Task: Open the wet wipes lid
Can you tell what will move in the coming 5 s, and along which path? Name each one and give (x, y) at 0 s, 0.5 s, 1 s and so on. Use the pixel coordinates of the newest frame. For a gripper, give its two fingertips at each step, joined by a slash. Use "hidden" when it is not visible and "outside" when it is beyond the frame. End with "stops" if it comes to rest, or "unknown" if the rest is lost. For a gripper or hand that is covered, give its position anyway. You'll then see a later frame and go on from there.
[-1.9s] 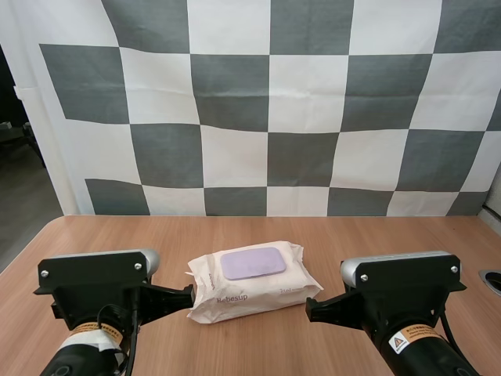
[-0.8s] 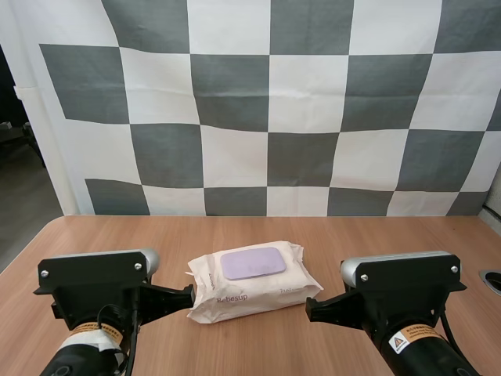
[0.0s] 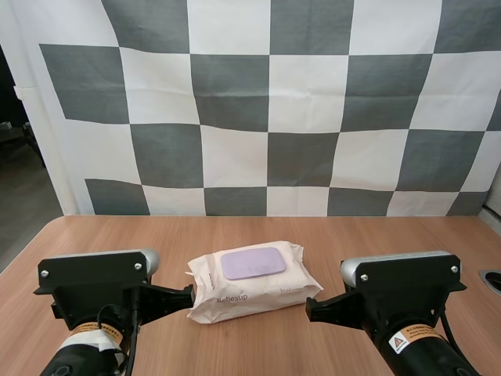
robot's left gripper: (149, 268)/(149, 268) (149, 268)/(149, 268) (149, 268)/(149, 268) (149, 268)/(149, 268) (147, 262)/(147, 262) (103, 177)/(103, 177) (129, 215)/(129, 215) (177, 244)/(177, 244) (198, 271)/(207, 278) (196, 291)/(222, 322) (209, 284)/(236, 315)
robot's right gripper: (348, 271)/(348, 271) (348, 271)/(348, 271) (348, 271)/(348, 271) (348, 270)/(348, 270) (354, 252)/(354, 252) (380, 177)/(380, 177) (375, 180)/(375, 180) (358, 186)/(358, 186) (353, 188)/(353, 188) (350, 191)/(350, 191) (347, 196)/(347, 196)

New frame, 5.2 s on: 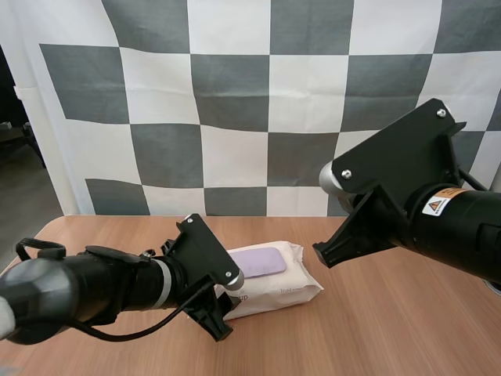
wet wipes pack with purple lid: (252, 282) (252, 282) (252, 280) (252, 279) (250, 277) (250, 277) (250, 277) (250, 277) (250, 277) (250, 277) (247, 273)
robot's left gripper: (215, 271)/(238, 304) (215, 282)/(236, 310) (222, 298)/(227, 304) (224, 294)/(227, 298) (224, 286)/(226, 288) stops
robot's right gripper: (346, 202)/(346, 202) (346, 203)/(346, 203) (338, 204)/(338, 204) (300, 240)/(300, 240) (263, 260)/(263, 260) (252, 273)/(255, 246) (254, 270)/(257, 243) (263, 268)/(266, 244) (257, 276)/(261, 253) (257, 270)/(259, 259) (257, 259)/(258, 254)

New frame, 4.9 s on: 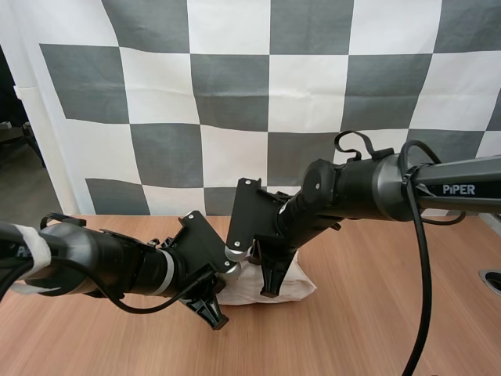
wet wipes pack with purple lid: (247, 273) (247, 272) (244, 268) (243, 272) (243, 274) (243, 274) (239, 271) (237, 268) stops
robot's right gripper: (257, 261)/(258, 256) (256, 255)/(257, 250) (253, 243)/(254, 239) (251, 226)/(252, 226) (255, 251)/(255, 251) (260, 261)/(260, 261) (257, 257)/(257, 257) (255, 248)/(255, 248) (248, 234)/(248, 234) (242, 222)/(242, 222) (242, 223)/(242, 223)

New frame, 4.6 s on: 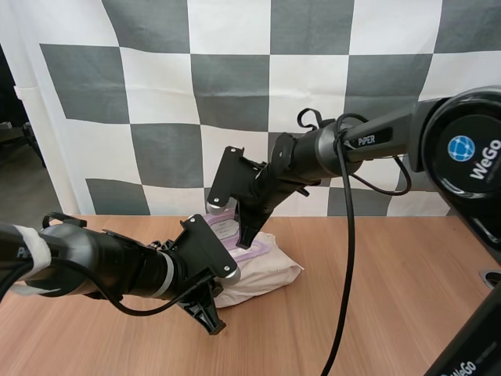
robot's left gripper: (220, 291)/(221, 291) (220, 291)/(221, 291) (220, 291)/(221, 291) (210, 273)/(228, 304) (210, 227)/(231, 266) (177, 126)/(214, 180) (114, 98)/(146, 123) (116, 171)/(116, 171) (115, 177)/(115, 177) (139, 227)/(139, 227) (146, 256)/(146, 256)
robot's right gripper: (241, 220)/(241, 220) (242, 225)/(242, 225) (247, 212)/(247, 212) (287, 158)/(287, 158) (318, 122)/(318, 122) (355, 107)/(355, 107) (415, 96)/(415, 96) (377, 174)/(377, 174) (367, 199)/(367, 199) (357, 235)/(357, 235) (359, 254)/(359, 254)

